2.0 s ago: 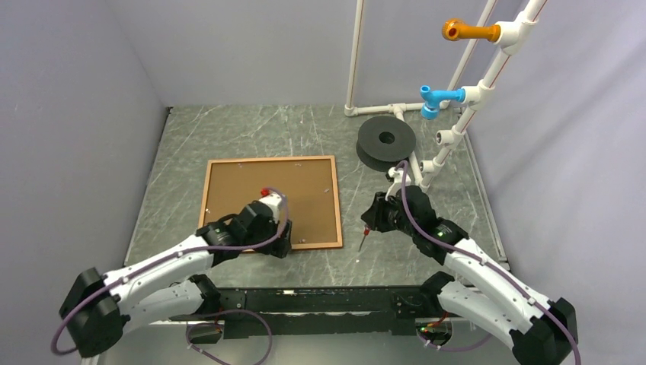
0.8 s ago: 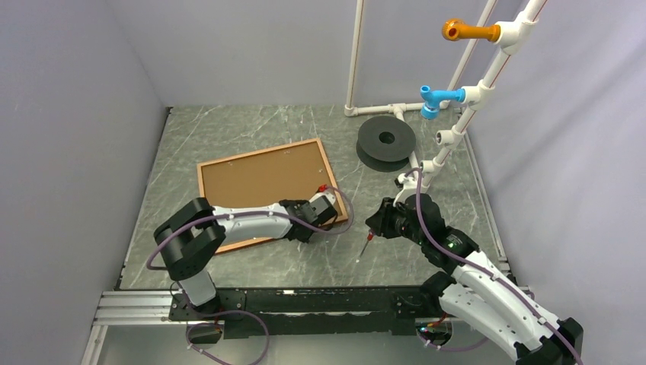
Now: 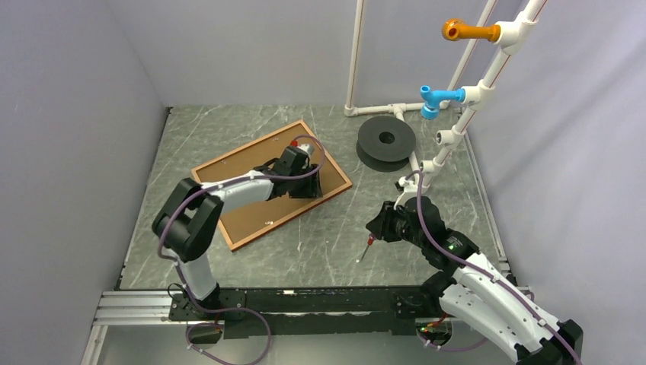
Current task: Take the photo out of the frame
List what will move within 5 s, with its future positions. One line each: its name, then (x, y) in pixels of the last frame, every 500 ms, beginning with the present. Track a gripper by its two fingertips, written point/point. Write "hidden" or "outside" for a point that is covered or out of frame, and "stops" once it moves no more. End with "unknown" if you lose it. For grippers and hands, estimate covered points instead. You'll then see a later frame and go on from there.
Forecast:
wooden picture frame: (270, 180) (270, 180) (270, 180) (270, 180) (280, 184) (292, 192) (296, 197) (295, 200) stops
red and blue screwdriver: (370, 241) (368, 241) (365, 242) (363, 242) (365, 241) (368, 227) (370, 197) (362, 182) (358, 174) (354, 161) (352, 165)
robot's left gripper: (308, 195)/(322, 195) (263, 224)/(288, 228) (257, 231)/(280, 237) (258, 230)/(277, 234) (273, 231)/(280, 233) (309, 241)/(309, 241) (305, 245)/(316, 246) (317, 255)/(331, 259) (320, 258)/(336, 263) (289, 254)/(311, 259) (283, 270)/(304, 273)
robot's right gripper: (368, 225)/(374, 224) (363, 226)/(369, 225) (361, 226)/(367, 225) (361, 227)/(367, 227) (361, 228)/(367, 228) (370, 210)/(376, 212) (375, 183)/(381, 185) (360, 165)/(366, 166) (356, 159)/(363, 159) (350, 145)/(357, 145) (349, 151)/(355, 151)

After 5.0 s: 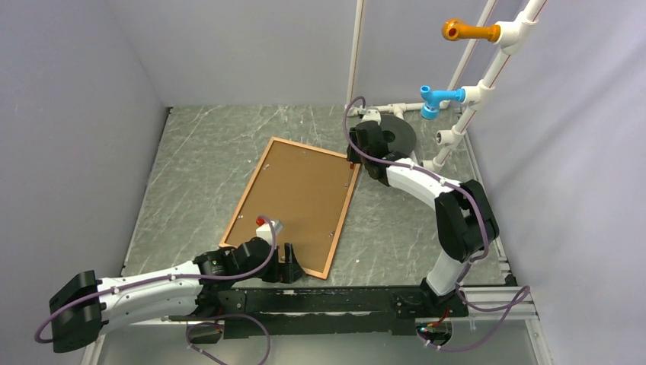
red and blue screwdriver: (352, 165) (347, 167) (334, 194) (331, 215) (335, 215) (334, 214) (332, 212) (330, 210) (323, 212) (319, 224) (319, 227)
robot's left gripper: (283, 270)/(304, 273) (283, 270)/(304, 273) (285, 270)/(306, 273) (286, 270)/(307, 273) (287, 271)/(308, 273) (285, 271)/(307, 273) (286, 271)/(307, 273) (286, 271)/(307, 273) (289, 265)/(309, 269) (307, 243)/(324, 249) (319, 244)/(319, 244)
robot's right gripper: (349, 151)/(355, 151) (344, 151)/(350, 151) (326, 180)/(332, 179) (325, 199)/(332, 198) (331, 199)/(337, 198) (330, 197)/(337, 196) (328, 194)/(334, 193) (324, 192)/(330, 191) (317, 190)/(323, 189) (310, 202)/(315, 203) (319, 213)/(328, 213)

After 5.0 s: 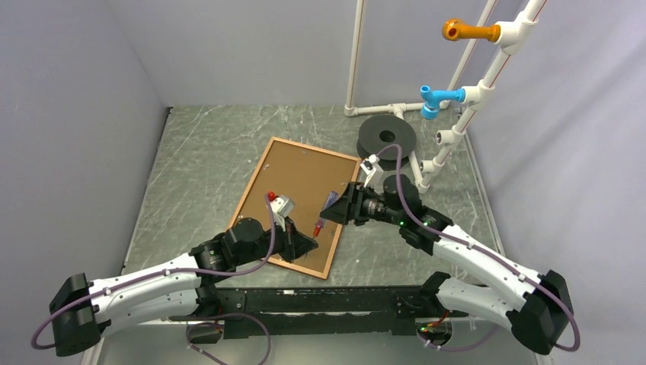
red and blue screwdriver: (319, 227) (318, 245) (320, 248) (336, 231) (351, 220) (349, 224) (346, 226) (345, 225) (346, 224) (348, 221) (364, 216)
robot's left gripper: (317, 243)/(317, 243) (313, 257)/(313, 257) (316, 260)/(316, 260) (288, 243)/(306, 250) (281, 249)/(300, 253) (283, 250)/(302, 253) (283, 250)/(302, 253) (283, 250)/(302, 254) (282, 251)/(302, 255) (281, 250)/(301, 257) (300, 254)/(314, 272)
robot's right gripper: (321, 213)/(332, 213) (323, 236)/(331, 233) (323, 238)/(325, 237) (350, 213)/(355, 214) (357, 209)/(363, 210) (352, 219)/(357, 219) (349, 217)/(355, 217) (349, 215)/(355, 216) (350, 214)/(356, 214) (348, 212)/(354, 212) (365, 204)/(371, 204)

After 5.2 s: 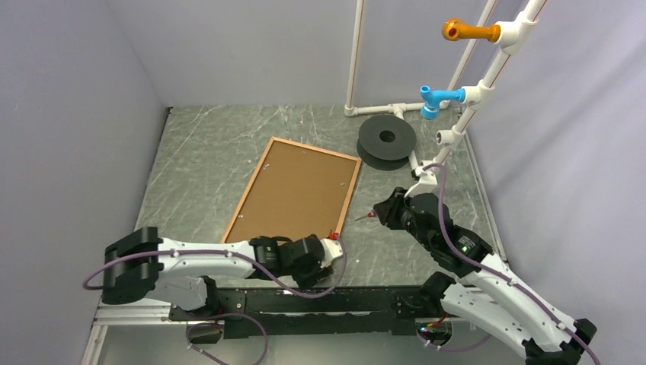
wooden picture frame: (295, 204) (295, 204) (288, 199) (259, 203) (251, 203) (251, 201) (259, 200) (277, 198) (280, 197) (278, 195) (272, 192)
red and blue screwdriver: (371, 214) (378, 219) (380, 221) (380, 221) (375, 225) (368, 229) (360, 229) (365, 226) (369, 214) (362, 200) (351, 186)
robot's left gripper: (307, 260)/(316, 279) (314, 266)/(318, 277) (320, 264)/(324, 270) (319, 239)/(325, 242) (313, 197)/(322, 196) (279, 230)/(296, 233) (279, 253)/(294, 258) (328, 236)/(342, 240) (310, 231)/(326, 236) (279, 249)/(297, 253) (289, 264)/(305, 267)
robot's right gripper: (377, 205)/(383, 205) (383, 211)/(390, 212) (384, 212)/(391, 213) (385, 212)/(392, 213) (382, 215)/(388, 216) (371, 221)/(377, 221) (360, 219)/(365, 219) (371, 219)/(377, 218) (377, 206)/(383, 207) (361, 186)/(368, 186) (348, 171)/(354, 171)

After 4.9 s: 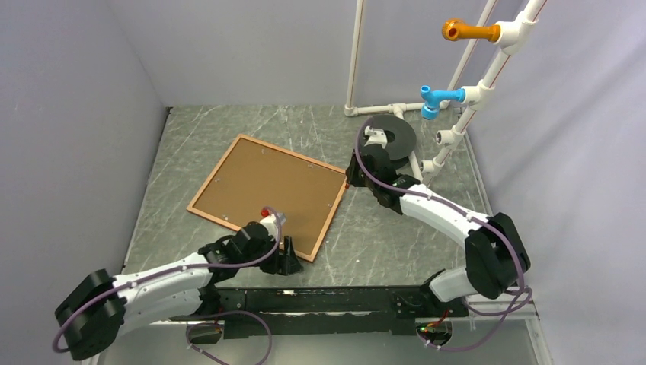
red and blue screwdriver: (348, 185) (369, 200) (361, 188) (345, 171) (343, 169) (342, 171) (337, 177) (351, 189) (369, 202) (375, 209) (382, 217)
robot's left gripper: (286, 265)/(302, 268) (322, 249)/(337, 251) (310, 246)/(326, 251) (288, 251)/(307, 256) (289, 250)/(307, 256) (291, 247)/(309, 251) (299, 244)/(316, 247) (280, 235)/(300, 242) (275, 223)/(295, 238) (294, 223)/(308, 240) (304, 233)/(308, 236)
robot's right gripper: (348, 171)/(354, 171) (372, 184)/(379, 185) (361, 174)/(367, 174) (341, 157)/(347, 156) (340, 157)/(346, 156) (339, 161)/(345, 160) (332, 166)/(337, 166) (346, 163)/(352, 162) (373, 188)/(379, 188) (387, 199)/(393, 199) (388, 203)/(394, 203)

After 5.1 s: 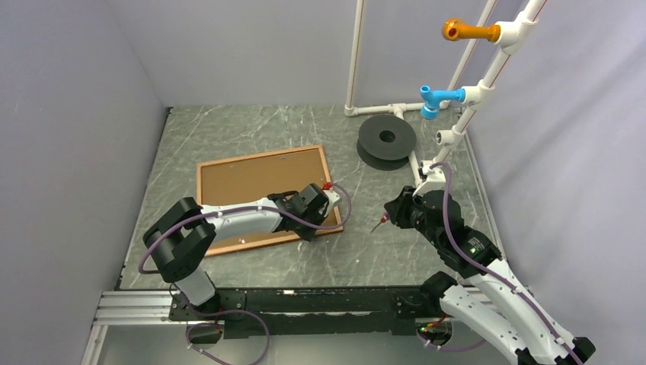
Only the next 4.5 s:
wooden picture frame: (264, 198) (262, 203) (260, 209) (259, 210) (262, 202) (265, 197) (269, 200) (275, 204) (279, 208) (281, 209)
red and blue screwdriver: (384, 219) (379, 220) (375, 222) (373, 223) (374, 225) (370, 228) (361, 229) (355, 225) (351, 195) (341, 179)
robot's left gripper: (310, 234)/(311, 235) (321, 199)/(321, 199) (291, 221)/(311, 229) (290, 241)/(303, 250) (314, 209)/(317, 210) (303, 214)/(318, 218) (272, 252)/(286, 255) (306, 260)/(318, 264) (312, 261)/(326, 265) (302, 258)/(318, 264)
robot's right gripper: (387, 204)/(393, 204) (386, 205)/(392, 205) (380, 209)/(386, 209) (375, 207)/(381, 207) (378, 209)/(384, 210) (373, 214)/(378, 214) (360, 214)/(366, 214) (359, 212)/(364, 213) (356, 180)/(362, 180) (341, 165)/(347, 165)

